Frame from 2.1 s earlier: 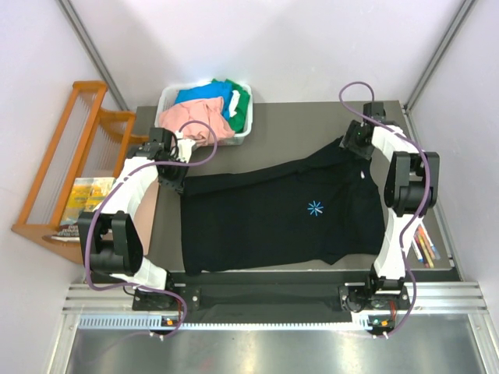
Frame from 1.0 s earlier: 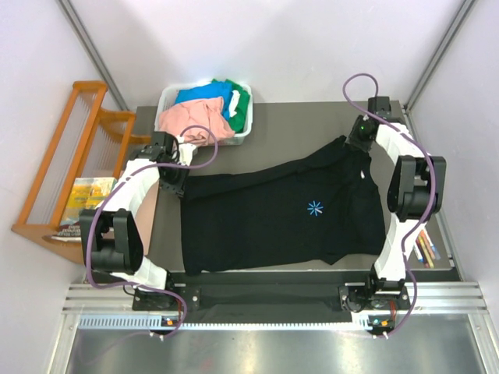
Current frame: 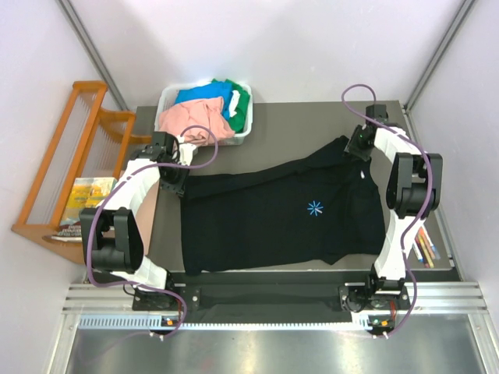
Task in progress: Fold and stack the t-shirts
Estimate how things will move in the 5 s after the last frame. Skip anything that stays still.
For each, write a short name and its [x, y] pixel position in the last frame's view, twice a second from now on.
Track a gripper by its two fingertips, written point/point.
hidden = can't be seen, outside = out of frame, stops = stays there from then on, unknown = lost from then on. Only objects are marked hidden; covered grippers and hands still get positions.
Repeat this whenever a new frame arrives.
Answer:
black t-shirt with blue flower print: [290, 212] [290, 212] [290, 212] [290, 212] [290, 212] [287, 207] [282, 199] [279, 192] [277, 187] [279, 199] [282, 207]
robot's left gripper: [182, 194]/[182, 194] [182, 194]/[182, 194] [182, 194]/[182, 194] [182, 194]/[182, 194] [181, 194]/[181, 194] [180, 188]/[180, 188] [179, 151]/[179, 151] [177, 133]/[177, 133] [175, 128]/[175, 128] [179, 153]/[179, 153] [179, 173]/[179, 173]
robot's right gripper: [345, 156]/[352, 159] [348, 155]/[359, 160] [350, 156]/[356, 159] [348, 156]/[352, 158] [349, 155]/[349, 155] [354, 132]/[354, 132] [356, 121]/[356, 122] [361, 111]/[361, 112] [367, 100]/[368, 101] [367, 134]/[368, 134] [367, 149]/[367, 149]

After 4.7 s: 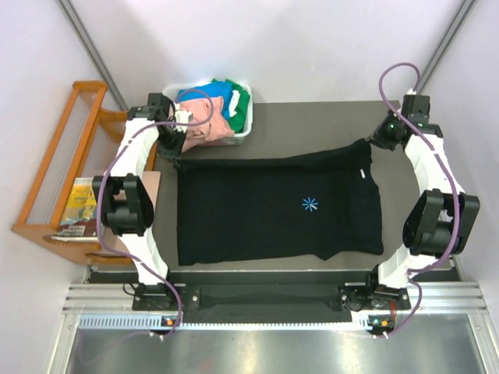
robot's left gripper: [179, 165]/[179, 165] [178, 179]/[178, 179] [176, 187]/[177, 187] [168, 188]/[184, 195] [192, 194]/[206, 197] [189, 194]/[202, 196] [175, 197]/[188, 198] [179, 183]/[192, 185] [181, 180]/[194, 183] [197, 200]/[208, 205] [199, 203]/[210, 207]
robot's right gripper: [369, 140]/[369, 140] [367, 159]/[367, 159] [364, 182]/[366, 183] [360, 182]/[371, 190] [343, 157]/[351, 165] [337, 157]/[347, 168] [337, 163]/[347, 172] [350, 158]/[359, 167] [365, 156]/[373, 166] [323, 152]/[341, 164] [323, 175]/[339, 186]

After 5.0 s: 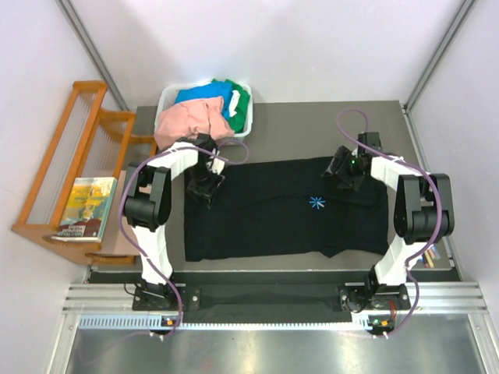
robot's left gripper: [199, 203]/[209, 207] [187, 199]/[197, 200] [187, 199]/[197, 200] [183, 191]/[193, 192] [183, 173]/[195, 175] [186, 186]/[200, 194] [188, 218]/[199, 227] [199, 226]/[207, 236] [195, 217]/[202, 224] [175, 213]/[189, 228] [192, 220]/[195, 222]
robot's right gripper: [324, 175]/[339, 186] [330, 174]/[345, 186] [331, 172]/[344, 185] [328, 162]/[340, 176] [332, 155]/[349, 171] [327, 164]/[349, 175] [322, 226]/[344, 236] [335, 227]/[359, 239] [344, 218]/[370, 233] stops

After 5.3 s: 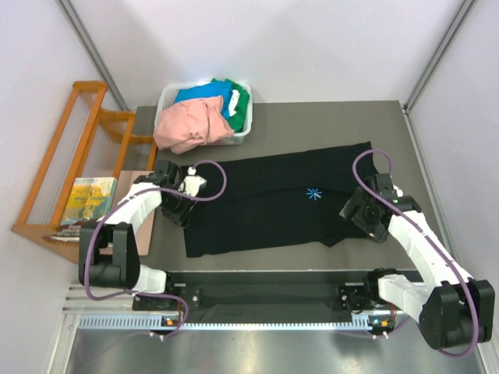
robot's left gripper: [181, 222]/[187, 226] [176, 242]/[183, 251] [181, 247]/[188, 255] [186, 244]/[193, 252] [185, 246]/[192, 253] [185, 246]/[190, 251] [187, 246]/[188, 248] [188, 227]/[188, 227] [183, 225]/[183, 225] [176, 218]/[176, 218] [175, 187]/[175, 187]
robot's right gripper: [344, 218]/[369, 235] [344, 219]/[368, 236] [344, 217]/[368, 234] [344, 216]/[369, 233] [348, 216]/[372, 233] [359, 222]/[381, 241] [359, 231]/[367, 238] [366, 222]/[368, 224] [367, 225]/[369, 227] [358, 242]/[359, 243] [357, 196]/[358, 197]

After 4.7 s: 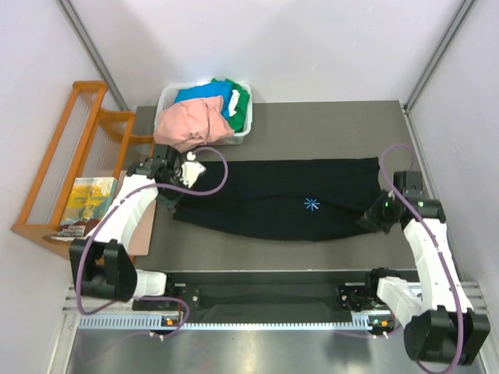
black t-shirt with blue flower print: [282, 197] [291, 189] [285, 184] stops
robot's left gripper: [174, 209]/[174, 209] [178, 179]/[178, 179] [181, 173]/[181, 173] [170, 170]/[189, 182] [195, 182]/[213, 197] [190, 183]/[208, 197] [187, 176]/[205, 190] [185, 173]/[204, 187] [182, 190]/[201, 204] [182, 181]/[202, 194] [182, 192]/[201, 204]
robot's right gripper: [360, 222]/[361, 223] [354, 191]/[355, 192] [351, 167]/[352, 168] [348, 172]/[349, 172] [343, 158]/[354, 171] [340, 159]/[354, 172] [332, 169]/[346, 180] stops

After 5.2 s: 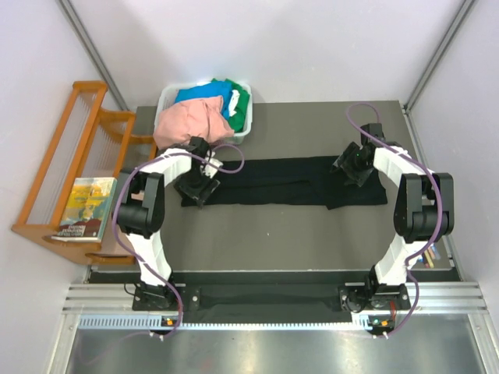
robot's left gripper: [184, 198]/[200, 208] [194, 191]/[209, 201] [196, 190]/[213, 198] [197, 192]/[214, 198] [195, 196]/[212, 202] [196, 198]/[211, 209] [194, 180]/[211, 189] [193, 199]/[210, 206] [196, 183]/[214, 190] [189, 194]/[208, 200] [188, 189]/[208, 194]

